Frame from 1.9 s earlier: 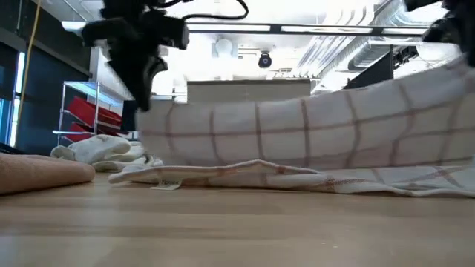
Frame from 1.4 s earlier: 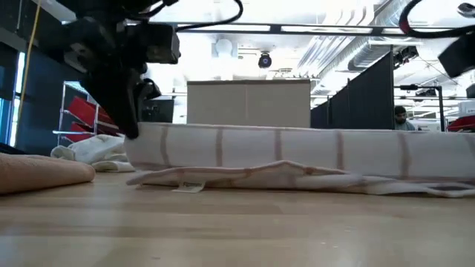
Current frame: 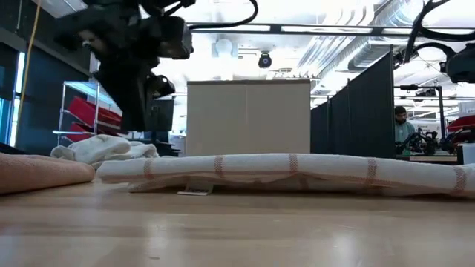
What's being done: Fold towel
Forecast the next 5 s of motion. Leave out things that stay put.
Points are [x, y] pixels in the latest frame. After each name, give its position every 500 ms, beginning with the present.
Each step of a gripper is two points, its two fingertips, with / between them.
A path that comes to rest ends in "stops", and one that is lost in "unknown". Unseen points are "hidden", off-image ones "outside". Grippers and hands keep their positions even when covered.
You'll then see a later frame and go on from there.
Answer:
white towel with red checks: [295, 174] [298, 174] [294, 164] [290, 155] [286, 145] [282, 159] [281, 169] [283, 171] [285, 173] [287, 174] [311, 173]
robot's left gripper: [144, 132]/[143, 131] [144, 170]/[144, 170] [170, 180]/[170, 180] [191, 190]/[191, 190] [196, 186]/[196, 186] [187, 178]/[187, 178] [199, 106]/[199, 106] [189, 175]/[189, 175] [203, 94]/[203, 94] [187, 168]/[187, 168] [171, 144]/[171, 144]
robot's right gripper: outside outside outside [372, 69]/[373, 70] [237, 84]/[237, 84] [235, 60]/[253, 78] [314, 47]/[322, 57] [325, 167]/[325, 167] [326, 109]/[326, 109] [320, 160]/[320, 160] [329, 142]/[329, 142]

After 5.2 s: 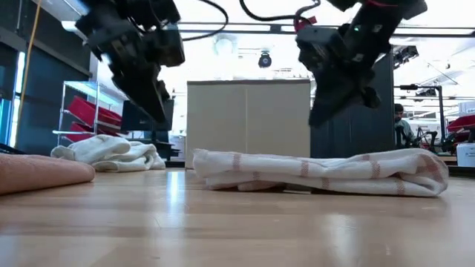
white towel with red checks: [322, 173] [389, 175] [432, 171] stops
cream ribbed towel: [108, 155] [108, 155] [108, 155] [108, 155] [108, 155] [109, 155] [110, 156] [110, 149] [103, 104] [138, 113] [173, 123]
robot's left gripper: [163, 124]/[163, 124] [135, 127]/[135, 127] [130, 132]/[130, 132] [140, 93]/[140, 93] [108, 91]/[107, 91] [96, 125]/[94, 124] [106, 148]/[106, 148] [112, 139]/[112, 139] [133, 0]/[133, 0] outside [192, 15]/[192, 15]
robot's right gripper: [312, 126]/[312, 126] [418, 180]/[418, 180] outside outside [396, 43]/[396, 43] [388, 44]/[388, 44] [386, 44]/[386, 44] [382, 43]/[382, 43] [377, 44]/[377, 44] [370, 45]/[370, 45] [373, 45]/[373, 45]

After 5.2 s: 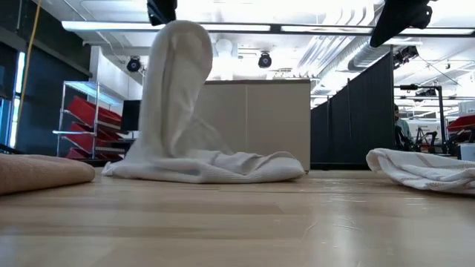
cream ribbed towel: [189, 128] [183, 150] [178, 162] [178, 163] [178, 163] [190, 142] [171, 120] [148, 118] [132, 126] [166, 142] [230, 165]
robot's left gripper: [174, 29]/[174, 29] [149, 52]/[148, 47] [188, 84]/[181, 81] [200, 139]/[197, 142] [189, 163]/[188, 167] [196, 76]/[195, 75] outside outside outside outside [101, 48]/[101, 47]
robot's right gripper: [372, 45]/[372, 45] [363, 39]/[363, 39] [345, 69]/[345, 69] [349, 72]/[349, 72] [355, 75]/[355, 75] [358, 75]/[358, 75] [338, 65]/[338, 65] [308, 89]/[308, 90] [287, 99]/[291, 105] [244, 164]/[248, 163] [347, 167]/[347, 167]

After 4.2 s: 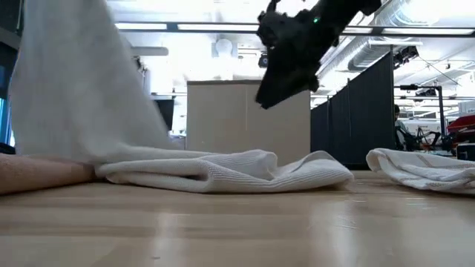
cream ribbed towel: [128, 128] [192, 151] [256, 174] [256, 173] [256, 173] [258, 160] [279, 130] [306, 96] [303, 82] [269, 83] [278, 89]
robot's left gripper: outside [74, 17]/[74, 16] [102, 56]/[102, 56] [118, 44]/[118, 44] [120, 45]/[120, 45] [119, 47]/[119, 47] outside outside outside outside outside
robot's right gripper: [259, 102]/[264, 106] [265, 183]/[265, 183] [324, 119]/[324, 119] [317, 126]/[318, 129] [292, 166]/[298, 169] [297, 113]/[297, 114] outside outside outside outside outside

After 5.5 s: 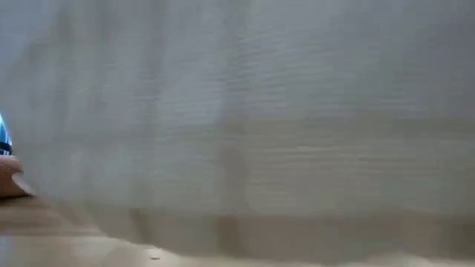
cream ribbed towel: [249, 115] [267, 133] [266, 113] [279, 99] [239, 124] [245, 135] [269, 144] [278, 140] [279, 137] stops
robot's left gripper: outside outside outside outside outside outside outside outside [213, 1]/[213, 1] [191, 37]/[191, 37] [140, 23]/[140, 23]

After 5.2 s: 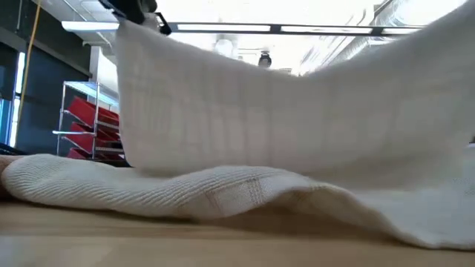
cream ribbed towel: [282, 137] [256, 165] [245, 180] [245, 185] [244, 185] [243, 185] [242, 184] [241, 179] [244, 184] [246, 188] [249, 193]
robot's left gripper: [143, 25]/[142, 25] [141, 69]/[141, 69] [83, 72]/[69, 55] [139, 102]/[132, 92] [115, 139]/[114, 139] outside [112, 155]/[112, 155] outside [139, 98]/[139, 98] [166, 122]/[166, 121] [167, 140]/[169, 137]
robot's right gripper: outside outside outside outside outside outside outside outside [463, 63]/[463, 63] [412, 114]/[413, 115] [410, 155]/[414, 153]

